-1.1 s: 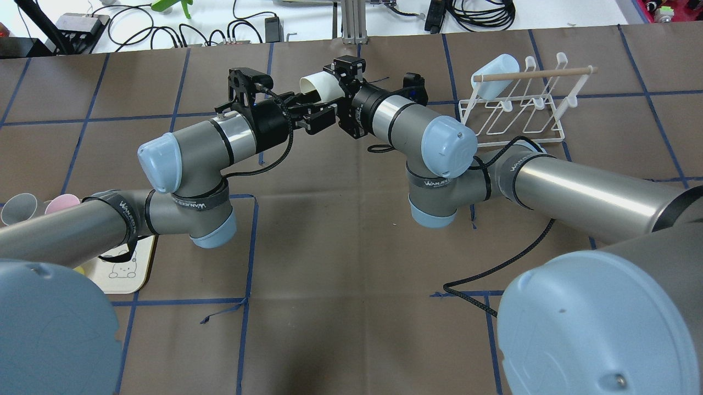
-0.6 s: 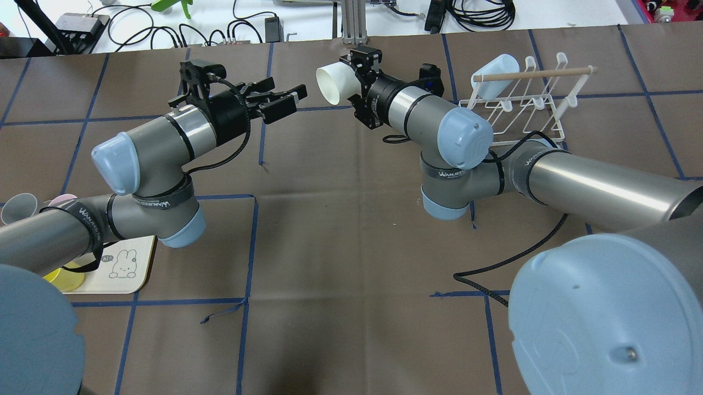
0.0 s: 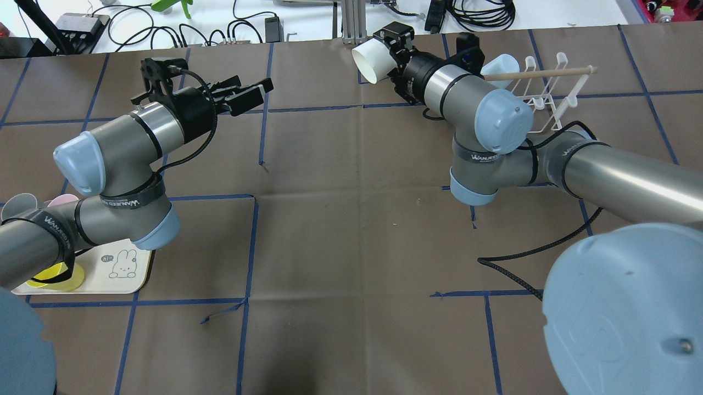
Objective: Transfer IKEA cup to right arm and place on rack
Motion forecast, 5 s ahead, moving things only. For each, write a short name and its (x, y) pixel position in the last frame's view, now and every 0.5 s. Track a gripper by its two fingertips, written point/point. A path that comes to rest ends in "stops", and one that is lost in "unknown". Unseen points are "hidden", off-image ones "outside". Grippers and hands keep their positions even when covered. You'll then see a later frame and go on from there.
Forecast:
white cup: (375, 59) (429, 41) (483, 23) (539, 20) (572, 19) (582, 18) (578, 21) (568, 29) (562, 38) (560, 42) (550, 74)
robot's left gripper: (237, 76)/(267, 76) (224, 62)/(260, 52) (195, 95)/(241, 85) (167, 122)/(219, 115) (165, 123)/(218, 116) (164, 124)/(218, 117) (165, 122)/(218, 116) (164, 120)/(218, 114) (164, 119)/(217, 113) (166, 118)/(220, 115) (170, 118)/(225, 115)
robot's right gripper: (386, 31)/(394, 60) (421, 13)/(443, 29) (473, 0)/(502, 5) (532, 8)/(562, 7) (558, 22)/(588, 17) (567, 19)/(597, 13) (562, 20)/(591, 14) (552, 26)/(581, 20) (547, 35)/(575, 29) (546, 38)/(573, 34) (545, 38)/(582, 32)

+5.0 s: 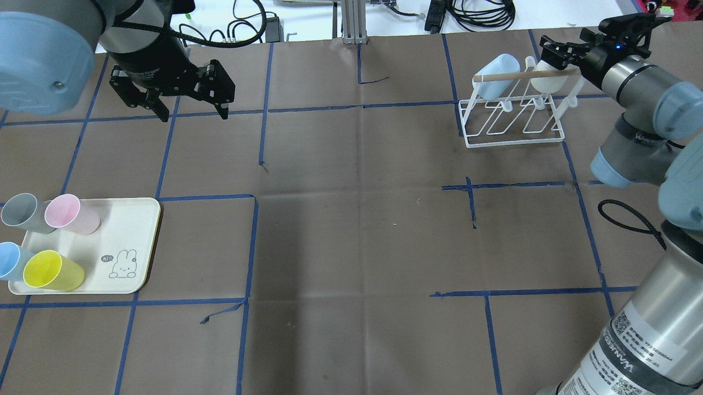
robot's right gripper: (544, 38)/(582, 32) (557, 14)/(597, 7) outside (562, 22)/(603, 26) (532, 49)/(575, 54) (480, 120)/(525, 127) (486, 152)/(541, 149) (498, 168)/(558, 163) (496, 180)/(555, 176) (484, 178)/(542, 172) (481, 178)/(538, 172)

